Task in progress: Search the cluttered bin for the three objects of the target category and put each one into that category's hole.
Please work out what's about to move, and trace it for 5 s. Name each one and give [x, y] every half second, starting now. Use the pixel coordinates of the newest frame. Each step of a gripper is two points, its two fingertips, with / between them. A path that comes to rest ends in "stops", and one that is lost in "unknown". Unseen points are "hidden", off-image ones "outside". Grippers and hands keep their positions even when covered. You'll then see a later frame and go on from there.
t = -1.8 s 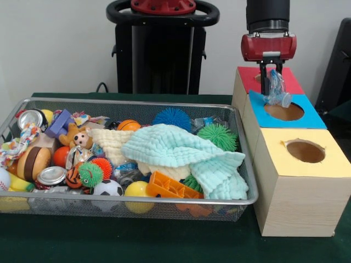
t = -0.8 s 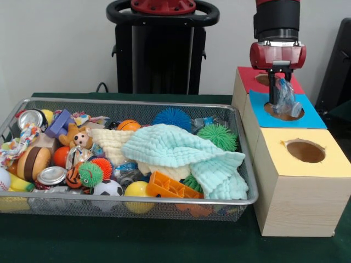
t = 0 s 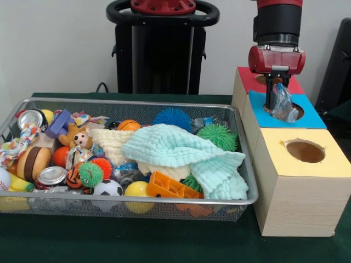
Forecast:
gripper: [274, 107]/[270, 107] [274, 107]/[270, 107] [275, 107]/[268, 107] [278, 108]/[261, 106] [277, 107]/[260, 106] [274, 98]/[257, 96] [274, 77]/[259, 74] [285, 70]/[270, 66] [282, 73]/[265, 69] [269, 82]/[252, 79] [268, 82]/[251, 79]

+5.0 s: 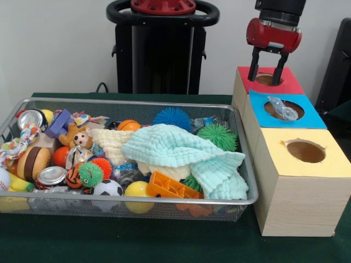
crushed clear plastic bottle: [282, 108] [282, 108] [282, 108] [282, 108] [282, 108] [282, 108] [289, 114] hidden hidden hidden hidden
gripper: [267, 82]/[251, 79] [270, 81]/[254, 78] [271, 82]/[256, 79] [269, 83]/[254, 80] [268, 82]/[253, 80] [269, 88]/[253, 86] [280, 90]/[264, 89] [286, 89]/[277, 89] [283, 89]/[283, 89] stops

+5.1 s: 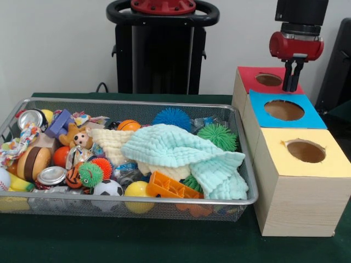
gripper: [285, 90]/[285, 90] [286, 89]/[286, 89] [281, 88]/[281, 88] [267, 87]/[267, 87] [250, 90]/[250, 90] [222, 103]/[222, 103] [201, 121]/[201, 121] [209, 119]/[209, 119] [219, 113]/[219, 113] [209, 110]/[209, 110] [193, 106]/[193, 106]

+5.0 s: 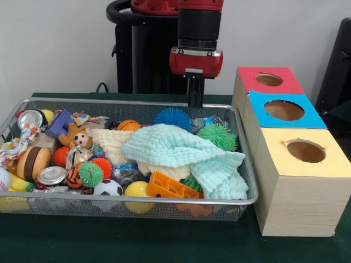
gripper: [192, 106]/[192, 106] [191, 109]/[191, 109] [192, 113]/[192, 113] [191, 116]/[191, 116] [171, 127]/[171, 127] [140, 133]/[140, 133] [131, 139]/[131, 139] [142, 142]/[120, 140] [146, 143]/[124, 141] [154, 151]/[133, 149] [162, 159]/[140, 158]

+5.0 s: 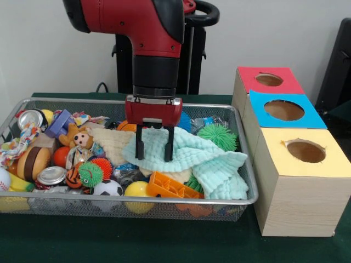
gripper: [162, 159]/[140, 158] [165, 157]/[144, 156] [167, 154]/[145, 152] [156, 151]/[134, 149] [127, 149]/[106, 145] [118, 149]/[97, 145] [125, 153]/[104, 150] [135, 156]/[115, 153] [135, 156]/[115, 154] [135, 157]/[115, 154] [131, 160]/[111, 156]

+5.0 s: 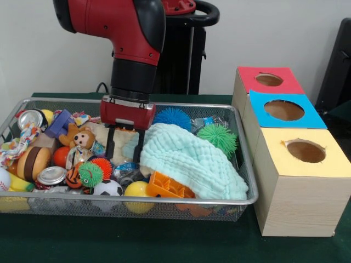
gripper: [131, 160]/[111, 156] [128, 162]/[108, 158] [128, 162]/[108, 158] [129, 162]/[108, 159] [132, 163]/[111, 159] [135, 164]/[115, 160] [137, 166]/[117, 163] [138, 167]/[119, 164] [136, 167]/[121, 164] [131, 165]/[127, 164] [132, 164]/[128, 163]

